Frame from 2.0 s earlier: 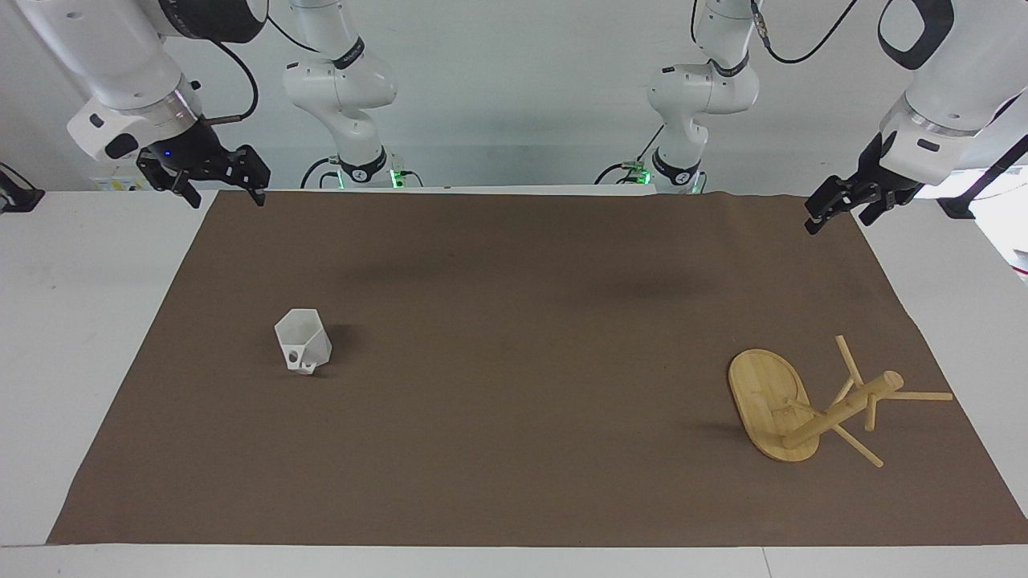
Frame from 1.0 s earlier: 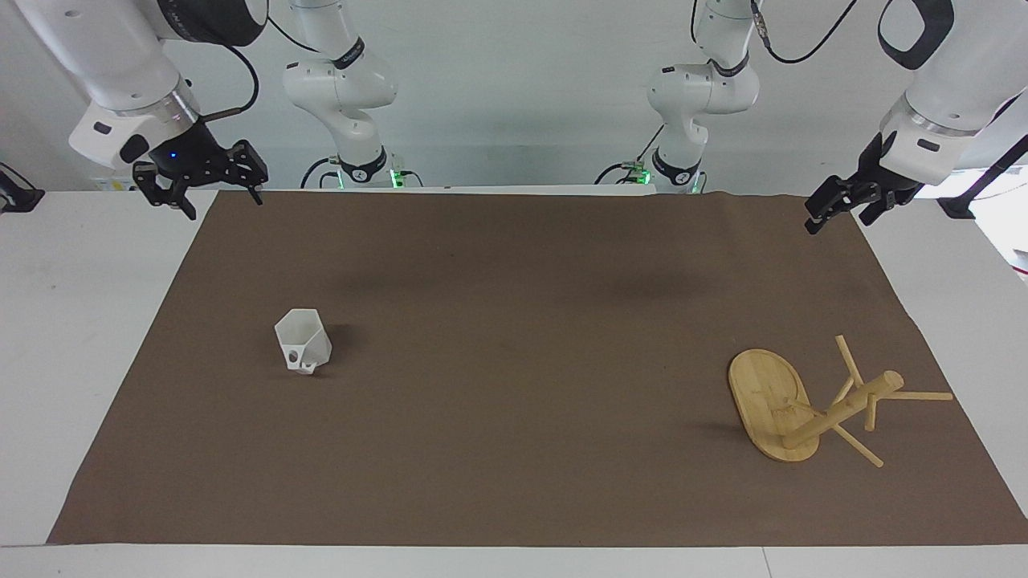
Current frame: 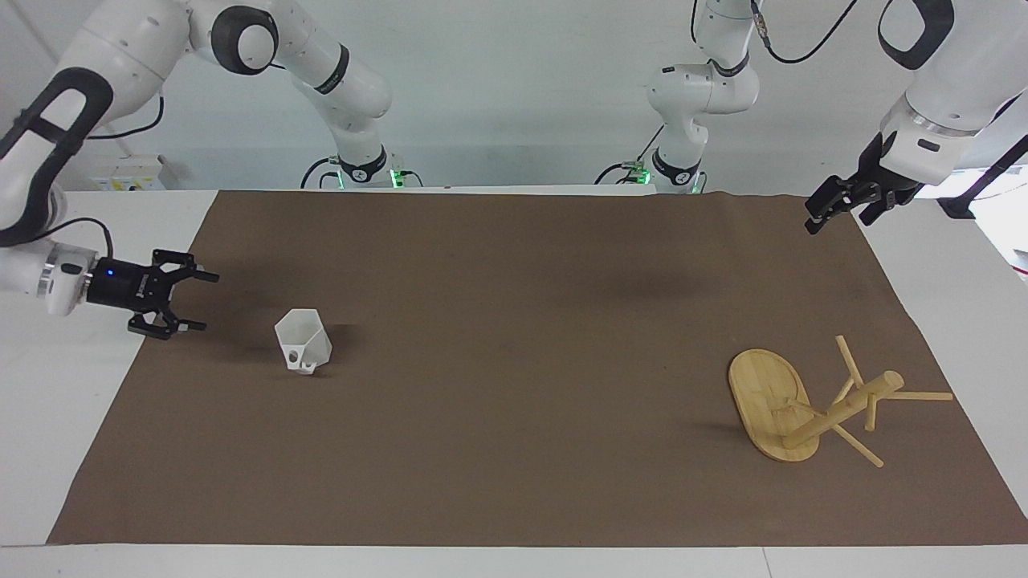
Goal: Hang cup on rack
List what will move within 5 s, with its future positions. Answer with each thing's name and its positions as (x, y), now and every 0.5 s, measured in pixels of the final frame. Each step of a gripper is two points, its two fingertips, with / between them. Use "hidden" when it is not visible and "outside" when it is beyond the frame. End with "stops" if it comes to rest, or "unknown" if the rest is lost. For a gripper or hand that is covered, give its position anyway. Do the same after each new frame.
white hexagonal cup: (304, 340) (304, 340) (304, 340) (304, 340) (304, 340) (325, 341) (369, 343) (478, 338) (565, 331) (612, 300) (623, 288)
robot's left gripper: (814, 229)/(865, 220) (814, 229)/(865, 220) (814, 229)/(865, 220) (814, 229)/(865, 220) (814, 229)/(864, 220) (815, 228)/(865, 220) (813, 228)/(864, 220) (805, 232)/(858, 225) (735, 238)/(791, 233) (668, 281)/(722, 273) (637, 297)/(690, 289)
robot's right gripper: (208, 327)/(220, 282) (248, 362)/(254, 320) (268, 362)/(273, 321) (299, 364)/(300, 324) (308, 362)/(310, 323) (323, 358)/(325, 326) (376, 365)/(375, 332) (498, 358)/(498, 322) (576, 355)/(578, 319) (619, 327)/(622, 293) (628, 311)/(632, 279)

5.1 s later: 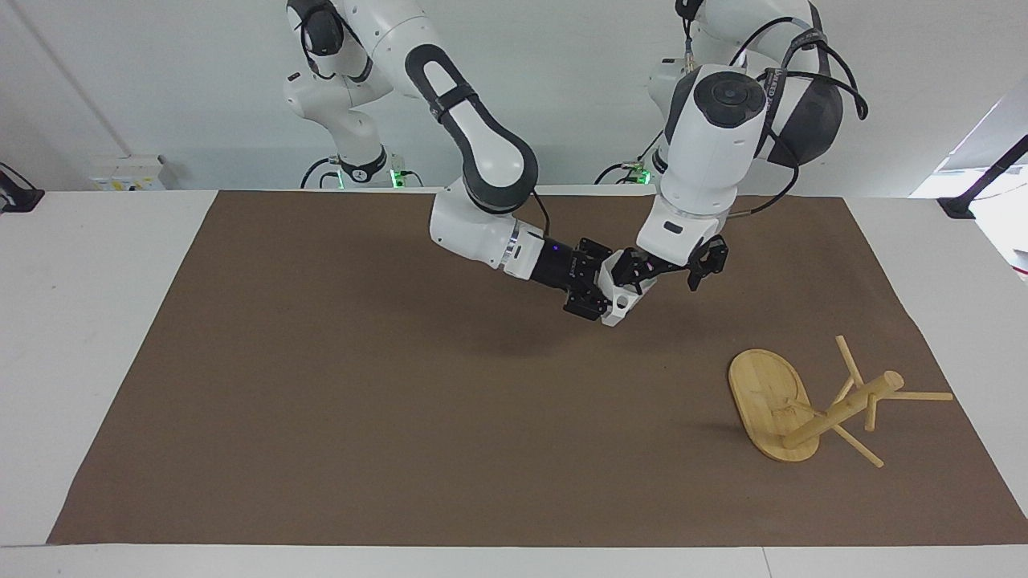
white hexagonal cup: (623, 287) (623, 289) (621, 290) (620, 291) (622, 291) (623, 292) (628, 300) (633, 305) (658, 315) (711, 367) (735, 384)
robot's left gripper: (637, 296)/(690, 288) (632, 282)/(685, 273) (619, 291)/(667, 285) (623, 297)/(650, 295) (639, 293)/(647, 292) (640, 291)/(645, 290) (648, 293)/(650, 292) (652, 296)/(654, 295) (680, 305)/(682, 304) (732, 352)/(733, 351) (753, 372)/(754, 371)
robot's right gripper: (628, 312)/(632, 279) (627, 312)/(631, 279) (627, 312)/(631, 280) (624, 315)/(629, 282) (625, 315)/(629, 282) (624, 315)/(629, 282) (619, 319)/(626, 279) (548, 349)/(558, 304) (364, 342)/(372, 295) (282, 313)/(296, 264) (260, 271)/(292, 228)

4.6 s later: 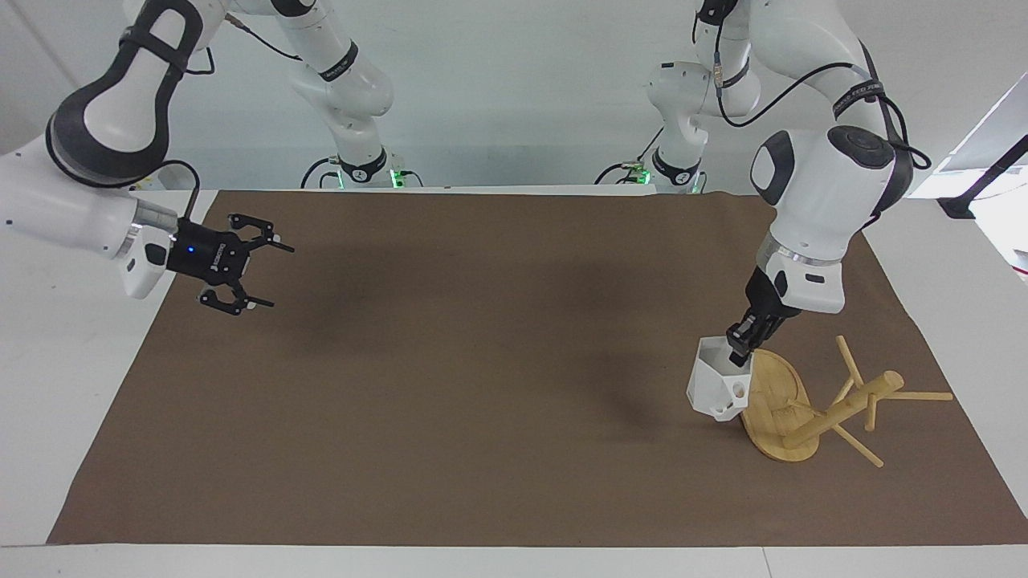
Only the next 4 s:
white hexagonal cup: (720, 379) (738, 385) (756, 390) (775, 395) (790, 402) (790, 428) (790, 415) stops
robot's left gripper: (738, 361)/(740, 360) (759, 373)/(760, 372) (774, 375)/(775, 374) (787, 377)/(788, 376) (804, 377)/(804, 376) (808, 377)/(812, 371) (815, 337)/(845, 319) (827, 266)/(878, 255) (815, 232)/(871, 227)
robot's right gripper: (275, 304)/(293, 254) (260, 271)/(292, 228) (260, 271)/(292, 228) (250, 260)/(288, 222) (259, 260)/(301, 220) (251, 246)/(301, 222) (237, 224)/(289, 223) (203, 219)/(255, 221) (199, 218)/(252, 221)

